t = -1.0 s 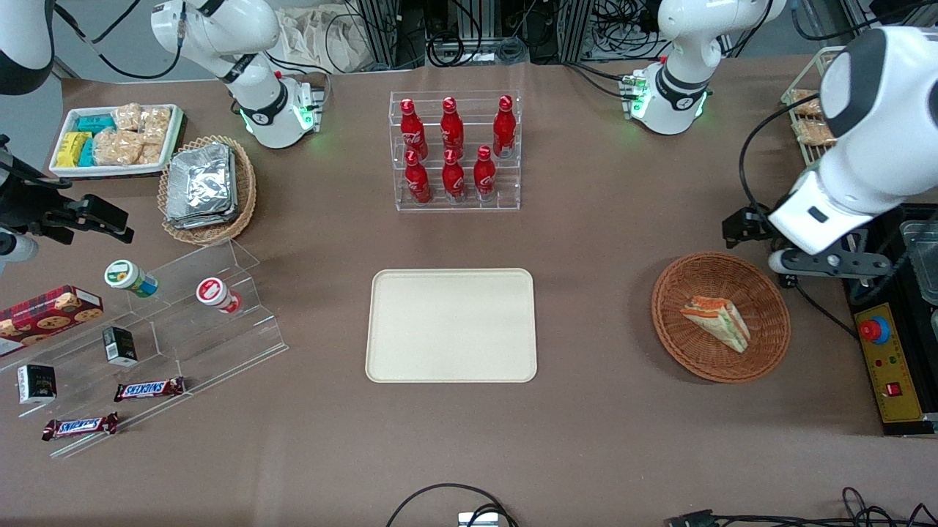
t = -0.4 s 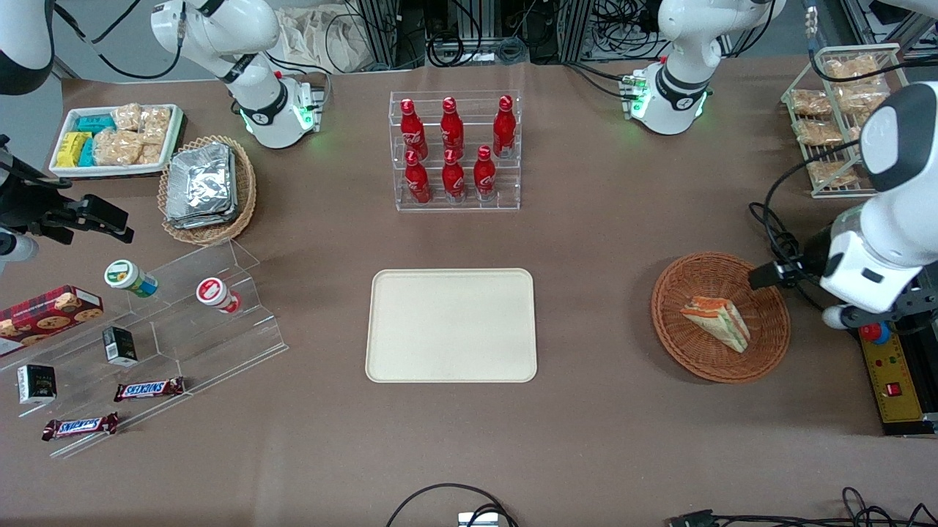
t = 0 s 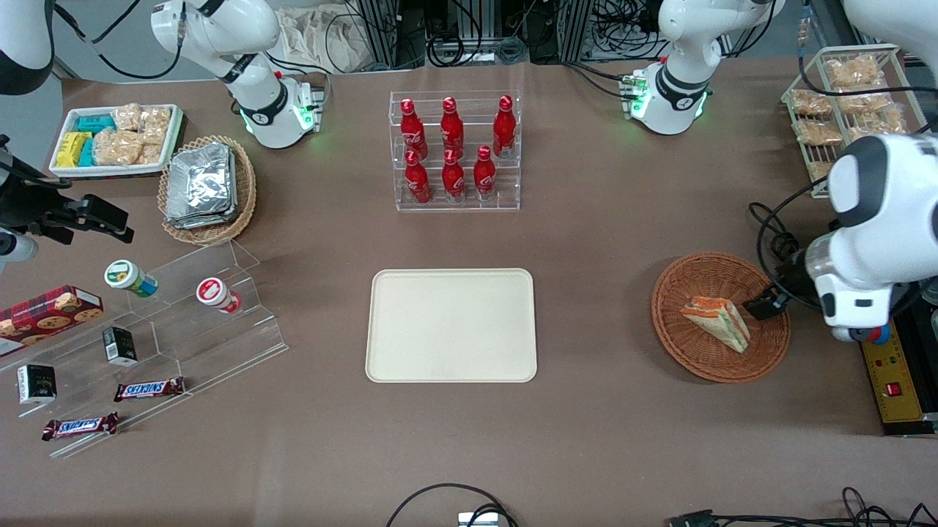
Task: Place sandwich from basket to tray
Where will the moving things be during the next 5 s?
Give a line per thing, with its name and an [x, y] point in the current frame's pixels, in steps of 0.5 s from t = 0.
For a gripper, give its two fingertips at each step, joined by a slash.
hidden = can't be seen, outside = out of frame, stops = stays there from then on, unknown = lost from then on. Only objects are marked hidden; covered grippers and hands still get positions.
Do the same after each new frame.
triangular sandwich: [717, 322] [717, 322] [717, 322] [717, 322] [717, 322] [717, 328] [685, 336] [599, 331] hidden hidden hidden
gripper: [747, 307]/[777, 273] [722, 308]/[743, 274] [728, 316]/[745, 283] [743, 325]/[760, 289] [710, 332]/[726, 299] [719, 333]/[725, 319] [707, 339]/[713, 332] [590, 317]/[598, 314] [526, 317]/[534, 316] [506, 312]/[519, 311] [506, 318]/[548, 313]

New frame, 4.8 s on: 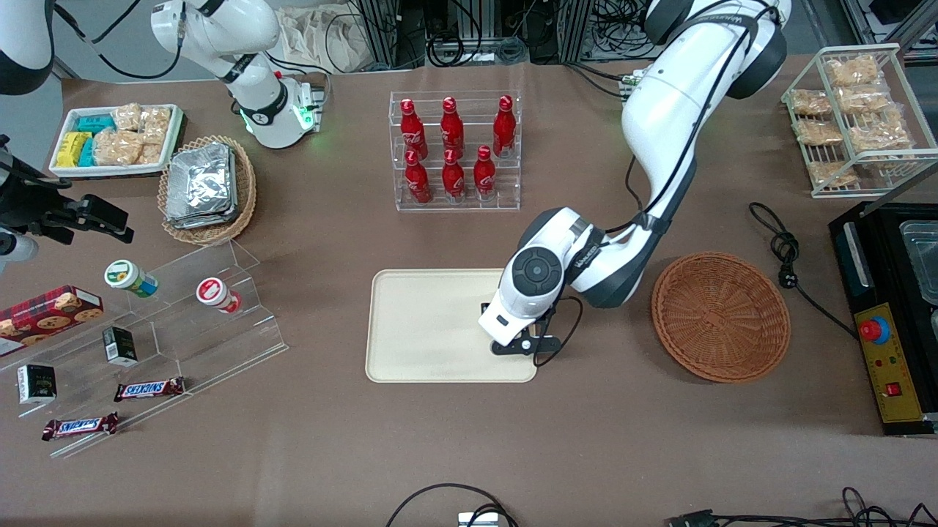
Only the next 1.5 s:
gripper: [498, 320]/[529, 317] [556, 305]/[602, 294] [636, 267]/[685, 253] [735, 263]/[788, 253]

